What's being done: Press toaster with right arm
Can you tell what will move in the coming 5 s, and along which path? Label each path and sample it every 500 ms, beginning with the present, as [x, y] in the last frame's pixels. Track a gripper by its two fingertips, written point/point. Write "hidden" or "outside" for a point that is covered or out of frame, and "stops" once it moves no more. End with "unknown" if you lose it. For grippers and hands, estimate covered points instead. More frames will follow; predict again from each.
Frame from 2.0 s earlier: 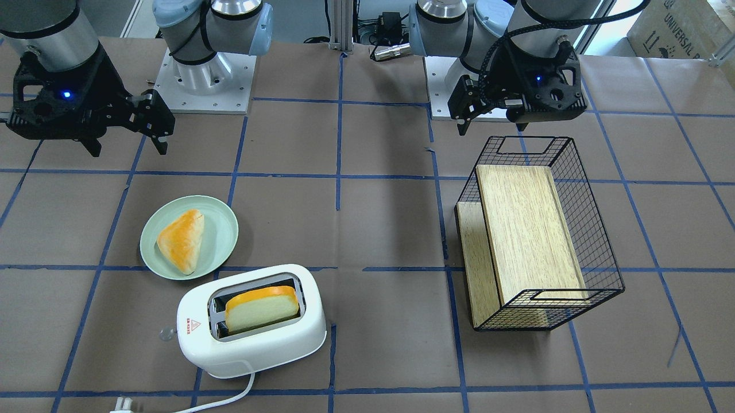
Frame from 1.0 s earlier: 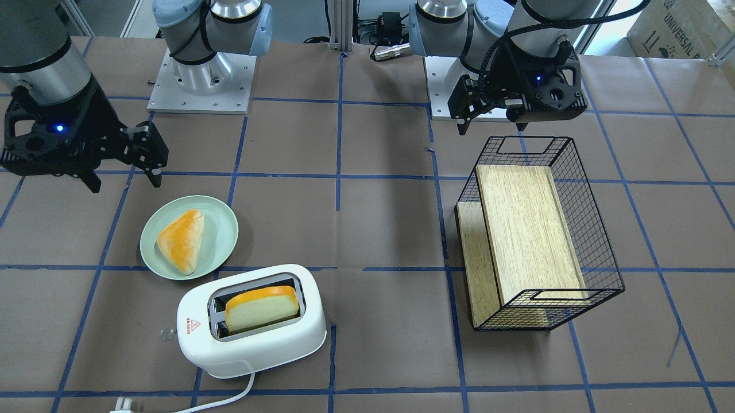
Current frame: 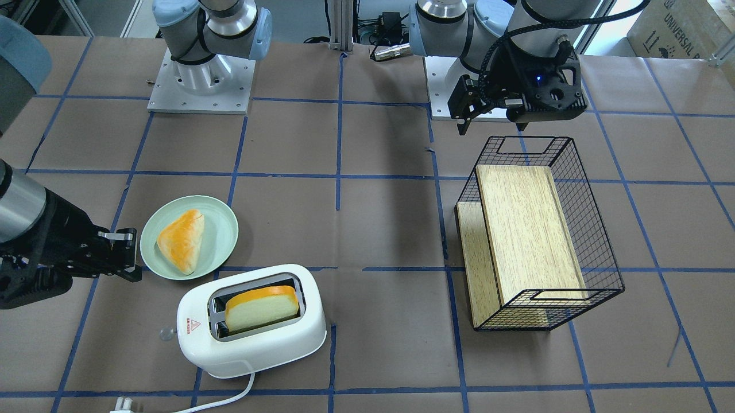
robot's right gripper: [140, 277]/[139, 277] [148, 313]/[148, 313] [160, 322]/[160, 322] [165, 310]/[164, 310] [169, 310]/[168, 310] [170, 313]/[170, 313] [173, 316]/[173, 316] [166, 317]/[166, 317] [159, 320]/[159, 320] [164, 328]/[164, 328] [165, 333]/[165, 333]

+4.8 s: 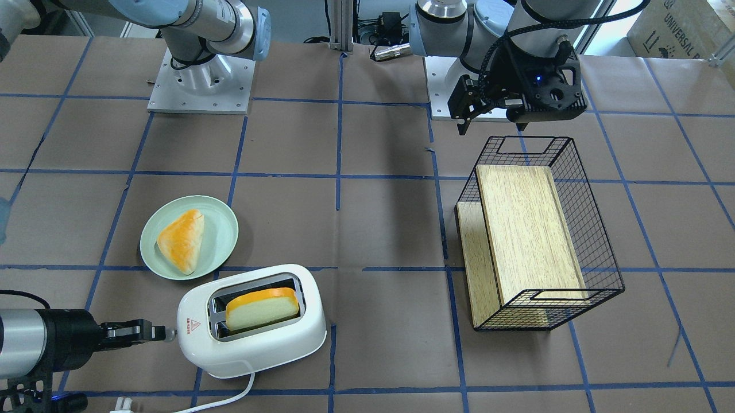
robot's right gripper: [164, 332]/[164, 333] [168, 334]/[167, 334] [173, 335]/[173, 335] [176, 335]/[176, 335] [178, 336]/[177, 336] [178, 336]/[177, 336] [152, 324]/[148, 325] [136, 290]/[87, 302] [143, 270]/[65, 288] [165, 199]/[97, 214] [170, 143]/[108, 154]

